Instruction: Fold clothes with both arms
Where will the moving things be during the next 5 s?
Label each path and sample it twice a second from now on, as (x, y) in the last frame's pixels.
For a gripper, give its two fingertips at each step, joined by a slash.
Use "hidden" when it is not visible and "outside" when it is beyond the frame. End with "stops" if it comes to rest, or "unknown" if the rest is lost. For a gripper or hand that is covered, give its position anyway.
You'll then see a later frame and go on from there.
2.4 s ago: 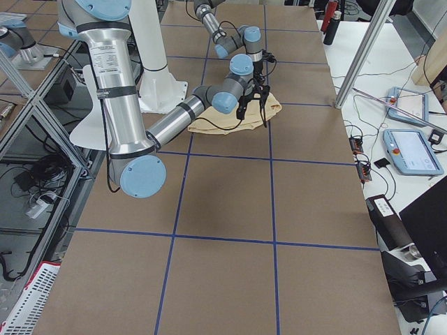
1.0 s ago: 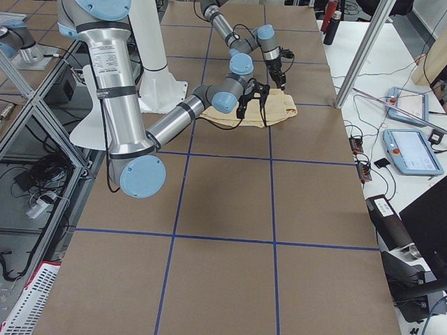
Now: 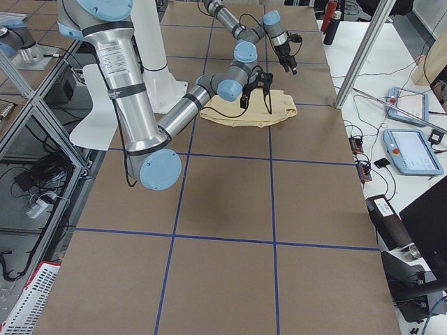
robot's left gripper: (288, 72)/(295, 75) (279, 65)/(286, 68) (271, 57)/(277, 60) (269, 56)/(275, 59) (268, 57)/(274, 60) (266, 60)/(272, 63) stops
robot's right gripper: (251, 91)/(246, 107) (248, 84)/(245, 100) (232, 89)/(232, 103) (222, 100)/(224, 111) (218, 106)/(220, 116) (217, 110)/(219, 119) (216, 112)/(219, 121) (215, 114)/(218, 123) (217, 115)/(219, 124) (217, 118)/(219, 127) (217, 122)/(219, 131)

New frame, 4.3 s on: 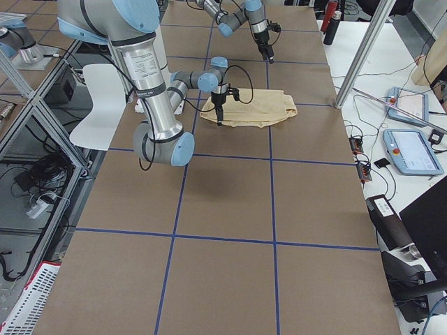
robot's right gripper: (217, 117)/(219, 126) (217, 120)/(219, 130) (219, 124)/(221, 133) (233, 111)/(236, 121) (250, 108)/(255, 119) (253, 113)/(258, 123) (253, 116)/(258, 126) (253, 118)/(258, 128) (255, 121)/(260, 131) (260, 125)/(266, 134) (265, 118)/(271, 129)

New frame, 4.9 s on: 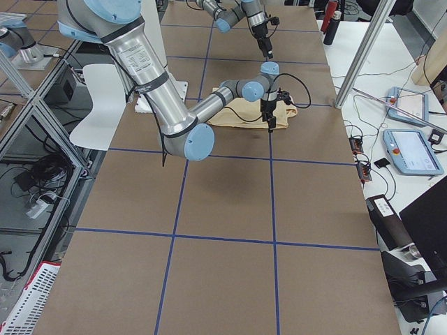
robot's left gripper: (266, 58)/(271, 59) (253, 65)/(257, 67) (230, 74)/(235, 76) (221, 80)/(226, 83) (215, 82)/(220, 87) (212, 85)/(216, 91) (212, 89)/(215, 92) stops
robot's right gripper: (264, 121)/(270, 132) (266, 107)/(270, 120) (258, 108)/(261, 122) (248, 104)/(249, 119) (245, 103)/(246, 118) (245, 103)/(246, 117) (245, 103)/(245, 117) (245, 103)/(246, 117) (245, 104)/(246, 118) (245, 105)/(246, 119) (238, 105)/(237, 118)

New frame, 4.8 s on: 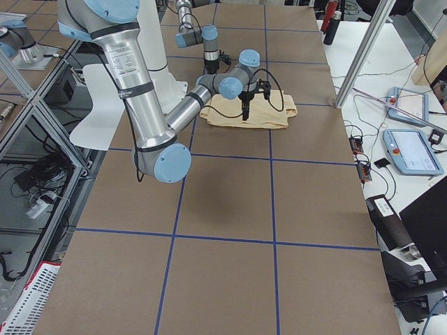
robot's right gripper: (244, 106)/(244, 120) (230, 104)/(227, 116) (220, 103)/(213, 114) (213, 105)/(206, 115) (213, 107)/(206, 117) (214, 110)/(206, 120) (213, 111)/(207, 120) (213, 112)/(208, 119) (213, 112)/(207, 120) stops

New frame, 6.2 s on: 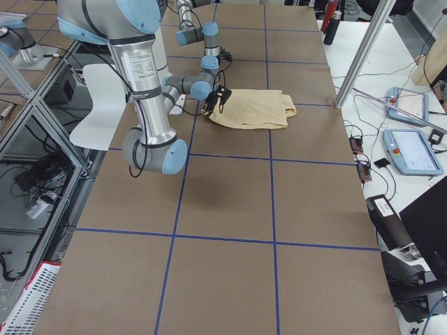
pale yellow shirt: (249, 108) (246, 107) (243, 107) (239, 107) (243, 107) (250, 107) (253, 107) (256, 107) stops
robot's left gripper: (215, 89)/(216, 89) (212, 85)/(213, 85) (202, 87)/(202, 87) (198, 84)/(198, 84) (216, 76)/(216, 76) (243, 74)/(244, 74) (258, 79)/(258, 79) (262, 81)/(262, 81) (263, 81)/(263, 82) (262, 82)/(263, 82) (262, 76)/(267, 79)
robot's right gripper: (212, 113)/(211, 114) (210, 112)/(210, 113) (201, 110)/(201, 110) (200, 107)/(200, 107) (219, 108)/(218, 109) (245, 104)/(245, 105) (263, 102)/(262, 103) (269, 105)/(269, 106) (272, 104)/(272, 105) (273, 104)/(273, 105) (281, 100)/(277, 109)

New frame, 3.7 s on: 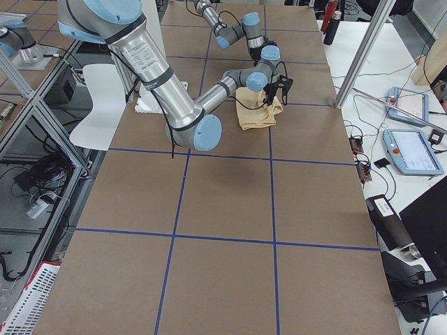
robot's left gripper: (263, 81)/(263, 81) (263, 82)/(263, 82) (262, 81)/(264, 82) (262, 72)/(267, 75) (261, 59)/(265, 63) (261, 55)/(265, 60) stops
robot's right gripper: (270, 105)/(270, 106) (273, 104)/(273, 104) (275, 103)/(273, 107) (282, 95)/(277, 108) (271, 90)/(270, 103) (256, 92)/(260, 102) (255, 93)/(259, 102) (257, 92)/(261, 101) (256, 92)/(258, 102) (258, 95)/(259, 105) (261, 98)/(262, 108)

